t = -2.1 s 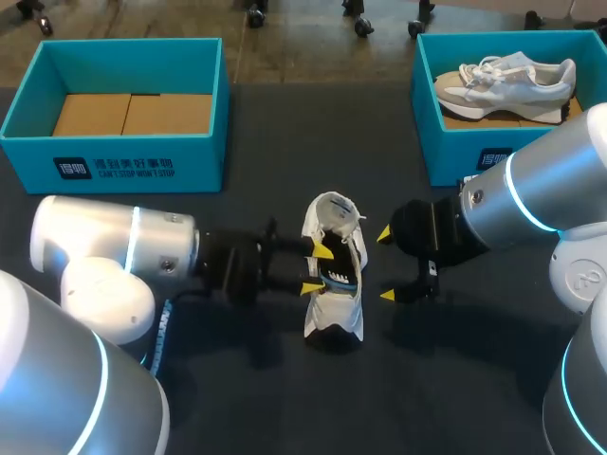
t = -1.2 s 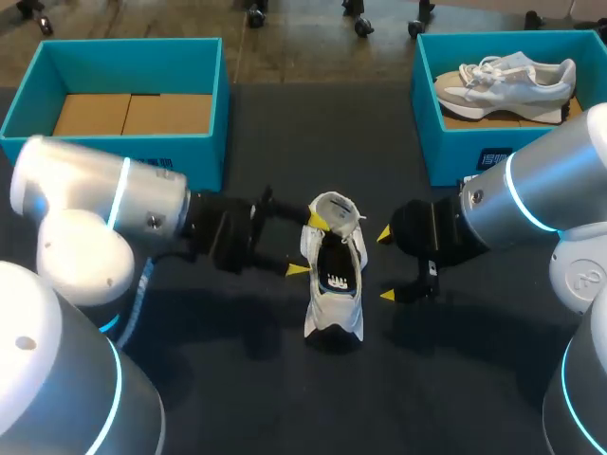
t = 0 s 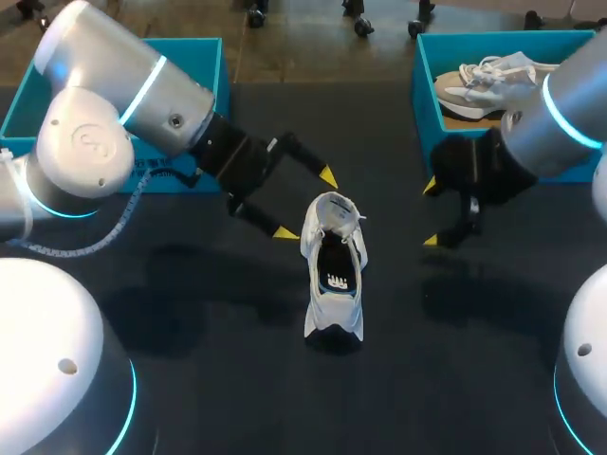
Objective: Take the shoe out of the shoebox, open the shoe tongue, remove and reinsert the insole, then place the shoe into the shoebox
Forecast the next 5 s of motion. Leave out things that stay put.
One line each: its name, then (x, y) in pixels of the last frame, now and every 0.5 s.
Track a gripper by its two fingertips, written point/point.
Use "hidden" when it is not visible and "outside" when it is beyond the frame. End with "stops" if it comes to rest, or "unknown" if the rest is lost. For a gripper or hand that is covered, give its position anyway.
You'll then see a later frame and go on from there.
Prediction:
robot's left gripper: (333, 188)/(298, 234) (327, 195)/(288, 235) (331, 179)/(291, 215) (321, 192)/(310, 199) (326, 206)/(325, 206) (341, 240)/(340, 240) (344, 264)/(343, 264) (335, 272)/(334, 273) (330, 279)/(329, 279) (332, 283)/(331, 283) (335, 290)/(334, 290)
robot's right gripper: (429, 247)/(429, 201) (456, 212)/(453, 167) (468, 200)/(469, 157) stops

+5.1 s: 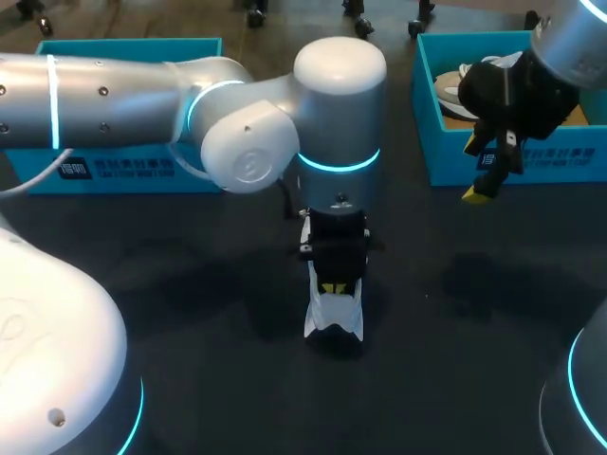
robot's left gripper: (334, 290)/(333, 290) (328, 304)/(327, 304) (329, 312)/(328, 312) (328, 299)/(327, 300) (330, 277)/(329, 277) (328, 252)/(327, 253) (343, 248)/(316, 249) (352, 245)/(301, 244) (354, 229)/(303, 229) (354, 206)/(304, 205) (340, 205)/(324, 205)

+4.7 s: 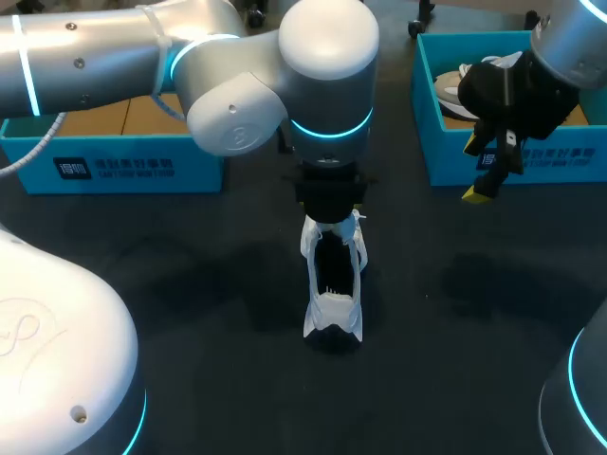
robot's left gripper: (348, 205)/(311, 204) (341, 210)/(326, 209) (341, 230)/(325, 229) (336, 255)/(320, 254) (336, 251)/(321, 252) (337, 263)/(316, 269) (323, 243)/(287, 272) (322, 239)/(284, 274) (313, 240)/(298, 287) (330, 272)/(316, 324) (339, 290)/(330, 342)

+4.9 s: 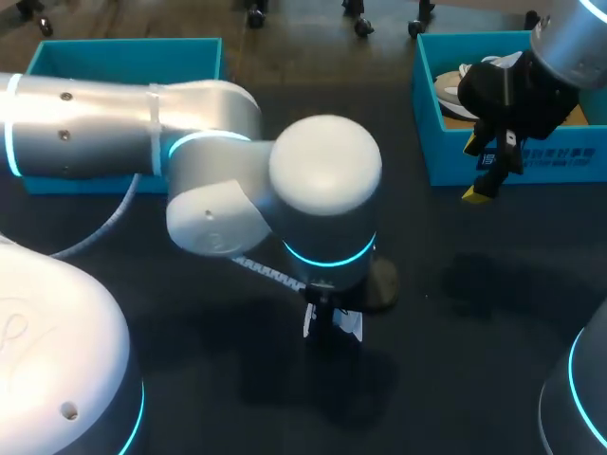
white sneaker with black logo: (334, 270) (334, 270) (334, 270) (332, 266) (320, 247) (307, 218) (295, 191) (293, 174) (288, 141) (244, 120) (168, 102)
robot's left gripper: (335, 288)/(326, 340) (336, 299)/(331, 349) (334, 313)/(331, 352) (332, 331)/(331, 345) (323, 323)/(322, 333) (305, 285)/(304, 295) (292, 255)/(292, 265) (287, 243)/(286, 253) (275, 199)/(272, 208) (221, 177)/(216, 186) (141, 158)/(137, 166)

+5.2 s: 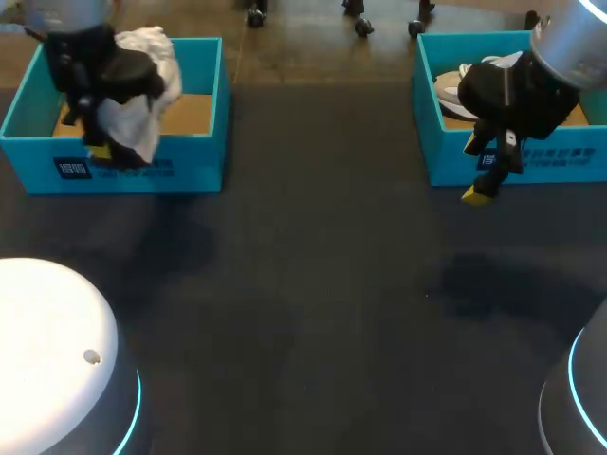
white sneaker with black logo: (135, 95) (74, 87) (59, 70) (44, 53) (28, 36) (36, 30) (45, 28) (57, 35) (69, 42) (72, 49) (81, 54)
robot's left gripper: (112, 150)/(107, 157) (50, 138)/(46, 145) (9, 113)/(6, 120) (8, 91)/(6, 98) (21, 77)/(20, 83) (22, 74)/(21, 81) (5, 69)/outside outside outside outside outside

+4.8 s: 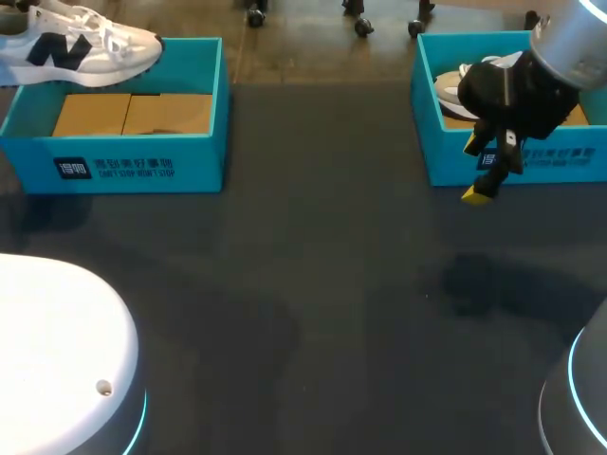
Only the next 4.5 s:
white sneaker with black logo: (73, 47) (92, 64) (104, 76) (115, 88) (118, 100) (122, 112) (125, 123) (123, 133) (122, 138) (121, 138)
robot's left gripper: outside (9, 60)/outside (24, 73)/(14, 72) (41, 90)/(32, 88) (55, 105)/(46, 104) (59, 114)/(50, 112) (56, 128)/(47, 127) (56, 140)/(47, 138) (57, 151)/(48, 149) (65, 153)/(40, 147)

